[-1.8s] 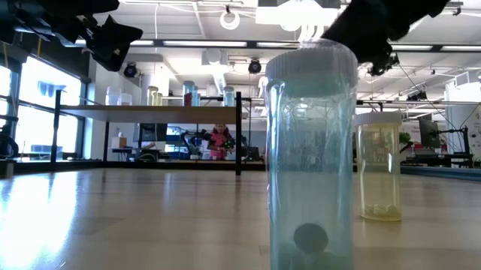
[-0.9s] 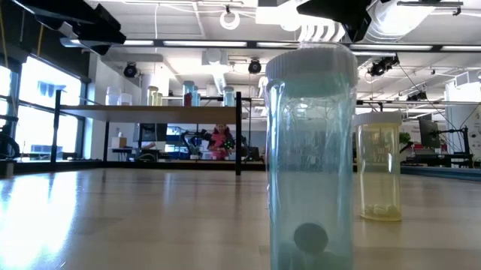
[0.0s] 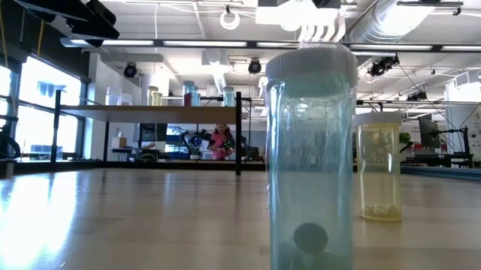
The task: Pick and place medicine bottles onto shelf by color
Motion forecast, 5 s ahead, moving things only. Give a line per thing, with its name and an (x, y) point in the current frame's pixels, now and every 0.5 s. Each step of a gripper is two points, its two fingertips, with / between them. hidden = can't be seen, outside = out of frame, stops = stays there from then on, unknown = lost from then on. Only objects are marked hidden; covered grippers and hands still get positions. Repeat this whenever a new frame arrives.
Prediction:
blue medicine bottle: (311, 160) (311, 160) (311, 160) (311, 160) (311, 160) (311, 160) (280, 127) (216, 69) (188, 49) (213, 45) (226, 47)
robot's left gripper: (117, 35)/(93, 18) (118, 35)/(93, 17) (117, 35)/(93, 16) (120, 37)/(99, 18) (120, 37)/(101, 17) (121, 38)/(102, 18) (121, 38)/(102, 19) (117, 58)/(97, 44) (121, 51)/(96, 41) stops
robot's right gripper: outside outside outside outside/(238, 7) (337, 43)/(245, 77) (334, 131)/(245, 134) (297, 124)/(264, 130) (185, 28)/(185, 41) (181, 37)/(185, 43) (208, 35)/(213, 39) (224, 33)/(228, 37)

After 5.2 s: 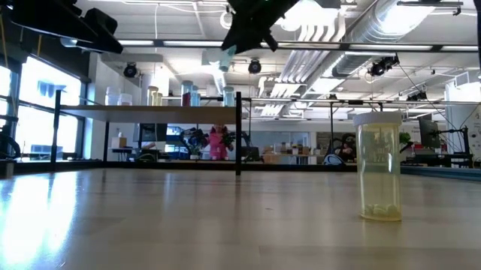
blue medicine bottle: (228, 56) (225, 87) (228, 92) stops
robot's right gripper: (222, 48)/(227, 52) (219, 79)/(224, 82) (221, 84)/(226, 86) (221, 87)/(225, 89) (220, 88)/(227, 90) (219, 85)/(227, 87) (221, 60)/(229, 63) (256, 57)/(263, 61) (312, 63)/(314, 62) (372, 79)/(374, 77) (400, 93)/(400, 96)

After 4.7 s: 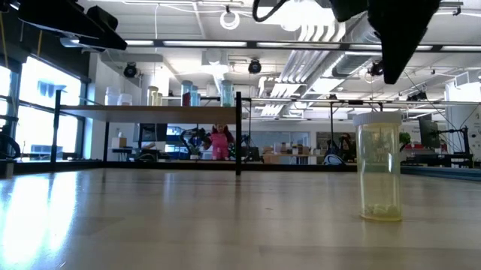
robot's right gripper: (387, 87)/(389, 87) (408, 97)/(408, 102) (423, 109)/(421, 120) (425, 120)/(419, 140) outside/(458, 128) outside/(421, 3) outside/(452, 38) outside/(465, 52) outside/(458, 73) outside/(473, 146) (427, 166)/(411, 162)

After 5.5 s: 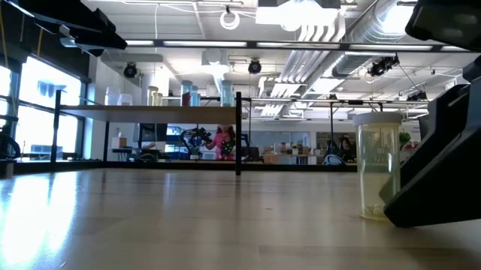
yellow medicine bottle: (379, 167) (373, 166) (339, 161) (258, 134) (220, 85) (196, 65) (190, 61) (186, 58) (186, 58) (186, 58) (175, 49)
robot's left gripper: (126, 45)/(107, 29) (126, 45)/(107, 29) (126, 45)/(107, 29) (127, 59)/(111, 45) (148, 62)/(136, 51) (174, 58)/(168, 46) (190, 56)/(188, 43) (197, 58)/(197, 44) (198, 53)/(197, 46) stops
robot's right gripper: (372, 221)/(371, 205) (355, 214)/(357, 206) (325, 206)/(329, 202) (235, 172)/(244, 173) (204, 113)/(213, 116) (182, 81)/(190, 85) (179, 80)/(187, 84) (176, 75)/(183, 80) (176, 75)/(183, 80) (175, 74)/(185, 81) (184, 62)/(199, 74)

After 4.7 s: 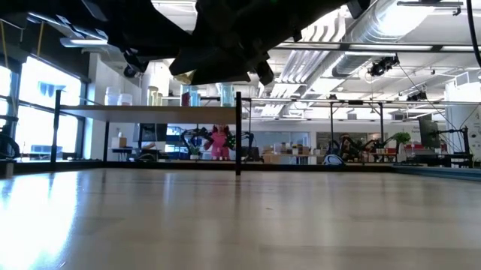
yellow medicine bottle: (186, 58) (168, 43) (151, 28) (142, 43) (141, 70) (143, 85) (146, 91) stops
robot's left gripper: (198, 53)/(198, 48) (188, 43)/(189, 39) (157, 3)/outside (145, 31)/(148, 29) (146, 63)/(151, 60) (144, 83)/(149, 81) (147, 90)/(152, 89) (147, 91)/(154, 90) stops
robot's right gripper: (173, 72)/(187, 82) (198, 56)/(212, 68) (219, 16)/(231, 32) outside/(257, 1) stops

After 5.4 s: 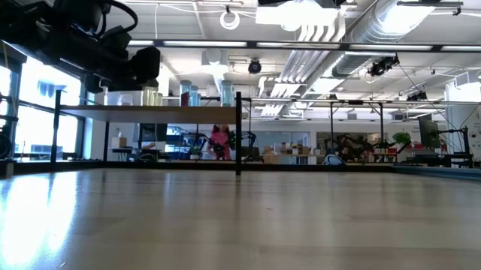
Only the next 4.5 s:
robot's left gripper: (146, 87)/(158, 85) (147, 81)/(159, 78) (146, 72)/(158, 68) (157, 44)/(165, 36) (166, 20)/(163, 8) (160, 11)/outside (159, 15)/outside stops
robot's right gripper: outside/(259, 3) outside/(259, 3) outside/(259, 3) outside/(259, 4) outside outside outside outside outside outside

